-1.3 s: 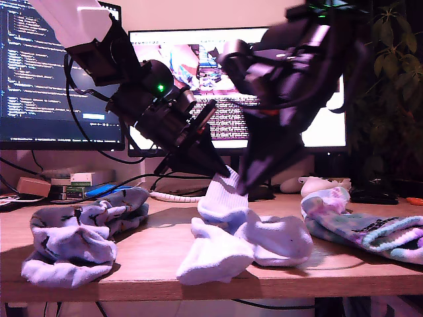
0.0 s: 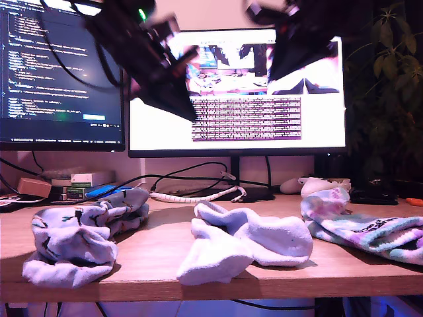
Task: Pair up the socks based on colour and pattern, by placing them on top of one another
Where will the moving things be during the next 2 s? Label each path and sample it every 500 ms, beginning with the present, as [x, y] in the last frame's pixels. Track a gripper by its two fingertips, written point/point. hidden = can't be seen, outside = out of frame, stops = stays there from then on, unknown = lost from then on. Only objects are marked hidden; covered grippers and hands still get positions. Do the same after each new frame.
left gripper: [194, 122]/[196, 118] [144, 110]/[146, 106] [96, 97]/[99, 93] [57, 79]/[59, 74] [26, 64]/[28, 59]
right gripper: [270, 82]/[268, 79] [335, 69]/[333, 65] [386, 59]/[384, 54] outside outside

